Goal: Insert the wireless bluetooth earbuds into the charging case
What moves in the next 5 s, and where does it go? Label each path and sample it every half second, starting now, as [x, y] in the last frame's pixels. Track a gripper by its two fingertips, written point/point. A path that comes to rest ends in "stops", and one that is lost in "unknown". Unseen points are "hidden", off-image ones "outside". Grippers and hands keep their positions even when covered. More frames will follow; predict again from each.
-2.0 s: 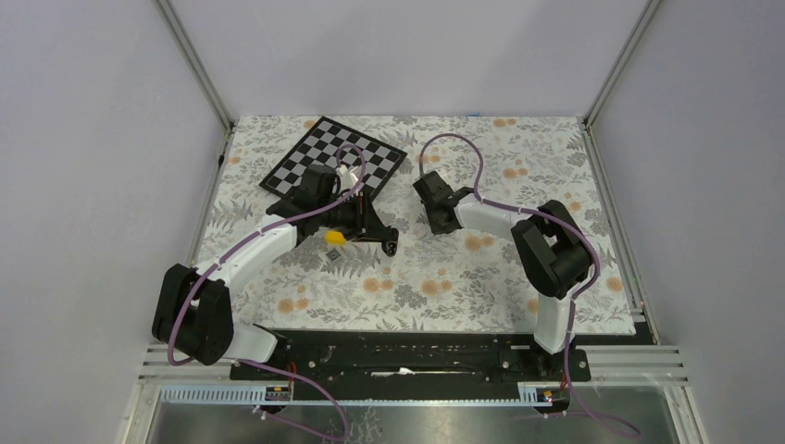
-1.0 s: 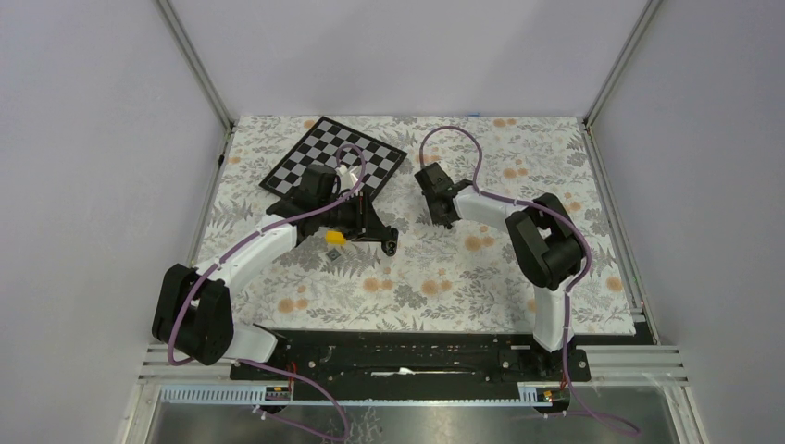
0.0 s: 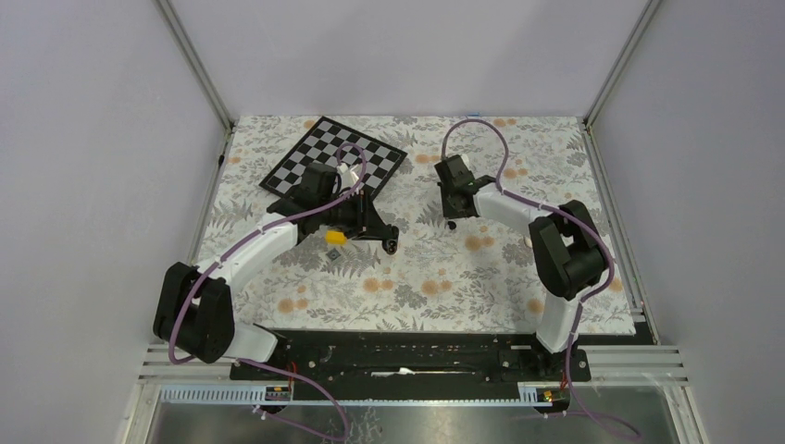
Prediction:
black charging case: [390, 240] [390, 239] [390, 239] [390, 239] [390, 239] [392, 238] [398, 239] [404, 247] [408, 258] [413, 269] [414, 270]
black earbud: [451, 226] [451, 226] [451, 226] [449, 227] [449, 229] [446, 231] [438, 238] hidden hidden hidden hidden
robot's left gripper: [388, 236]/[392, 235] [389, 236]/[392, 234] [389, 235]/[393, 234] [389, 235]/[393, 234] [389, 235]/[393, 234] [389, 236]/[393, 235] [397, 234]/[401, 233] [409, 238]/[413, 237] [415, 266]/[419, 266] stops
robot's right gripper: [452, 213]/[454, 213] [454, 220]/[460, 220] [451, 222]/[457, 221] [449, 222]/[452, 222] [452, 224]/[452, 224] [449, 224]/[449, 224] [442, 234]/[442, 234] [429, 245]/[429, 245] [426, 249]/[426, 249] [427, 260]/[427, 260] [413, 279]/[413, 279]

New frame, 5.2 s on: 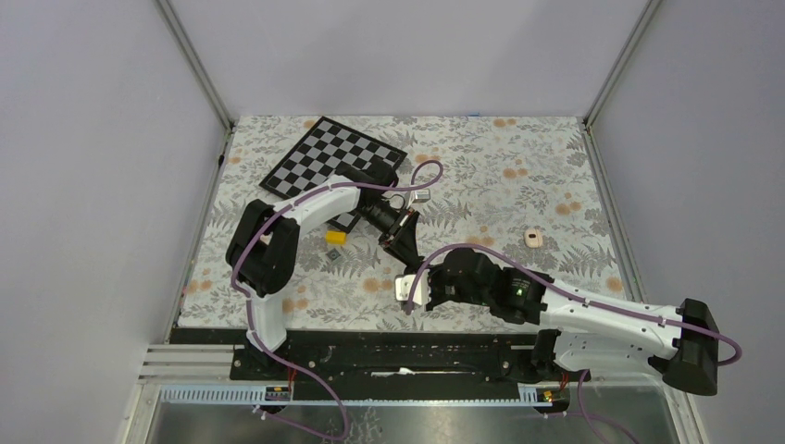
black charging case: [415, 270] [416, 271] [417, 272] [417, 273] [417, 274] [417, 275] [417, 276] [417, 276] [418, 275] [418, 275] [415, 251]
robot's left gripper: [417, 266]/[419, 265] [417, 266]/[419, 265] [417, 267]/[420, 266] [417, 268]/[420, 267] [418, 269]/[421, 268] [418, 270]/[421, 269] [419, 271]/[421, 270] [418, 271]/[421, 270] [419, 271]/[421, 270] [419, 272]/[421, 271] [413, 249]/[415, 248]
robot's right gripper: [414, 274]/[414, 274] [415, 274]/[415, 274] [413, 276]/[413, 276] [414, 277]/[414, 277] [414, 277]/[414, 277] [411, 278]/[411, 278] [414, 281]/[414, 281] [413, 283]/[412, 280] [414, 289]/[412, 275] [419, 292]/[421, 271] [429, 256]/[459, 231]

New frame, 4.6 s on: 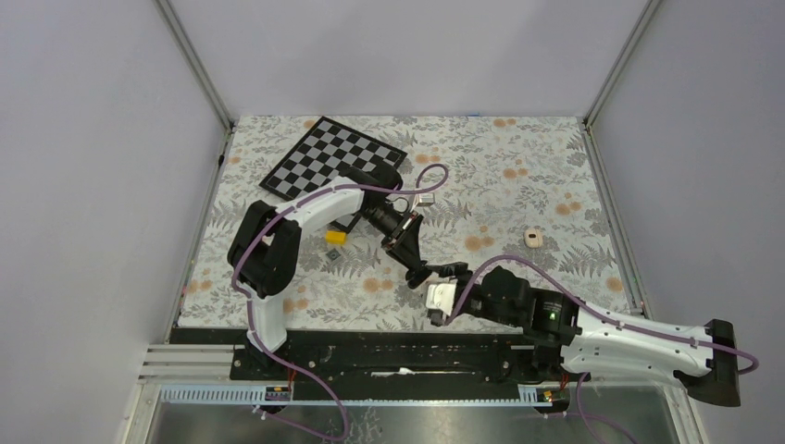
black charging case: [418, 275] [414, 243] [415, 214] [416, 203] stops
robot's left gripper: [419, 270]/[421, 270] [410, 238]/[412, 237] [417, 208]/[417, 206] [414, 198]/[412, 195] stops
robot's right gripper: [421, 294]/[426, 266] [442, 234]/[474, 222] [432, 219]/[443, 224] [434, 215]/[436, 215] [429, 210]/[427, 208] [428, 208]/[424, 205] [430, 211]/[423, 206] [426, 214]/[421, 207] [425, 219]/[427, 211] [422, 216]/[417, 207] [422, 214]/[416, 206]

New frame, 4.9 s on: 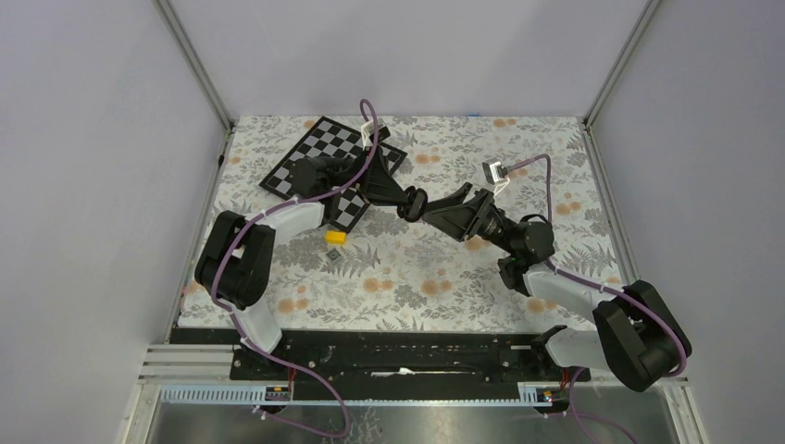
black charging case: [412, 204] [410, 201] [408, 202] [407, 204] [406, 205] [412, 207] [431, 218] [424, 238] [411, 239] [425, 247] [445, 243]
robot's left gripper: [410, 200]/[408, 196] [410, 199]/[408, 196] [410, 200]/[408, 197] [408, 201]/[406, 199] [412, 205]/[407, 199] [403, 194]/[399, 182] [380, 195]/[398, 188] [369, 220]/[391, 213] [364, 219]/[387, 213] stops
robot's right gripper: [422, 214]/[415, 206] [419, 209]/[413, 203] [412, 205]/[410, 202] [408, 207]/[408, 206] [407, 207]/[407, 206] [413, 210]/[414, 209] [428, 219]/[433, 220] [420, 238]/[426, 240] [410, 235]/[414, 238] [421, 252]/[427, 254] [427, 251]/[433, 253]

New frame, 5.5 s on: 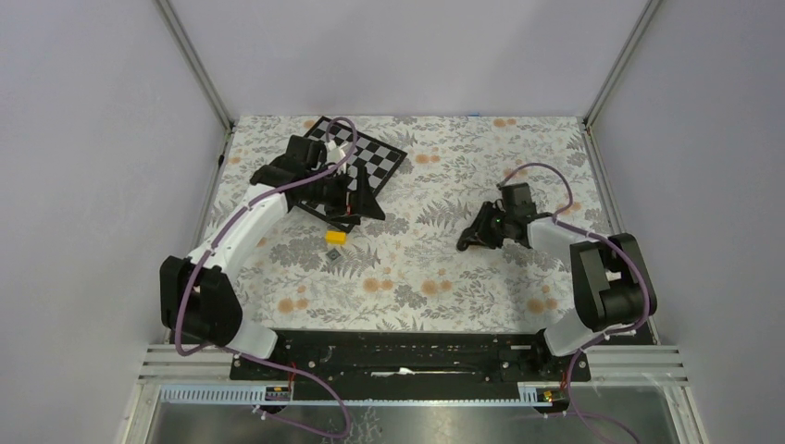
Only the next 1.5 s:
black charging case: [465, 240] [483, 241] stops
robot's left gripper: [362, 221]/[385, 216] [358, 210]/[381, 206] [333, 200]/[361, 195] [295, 202]/[329, 191]
robot's right gripper: [463, 238]/[469, 241] [477, 227]/[505, 240] [525, 200]/[561, 212] [526, 204]/[562, 216]

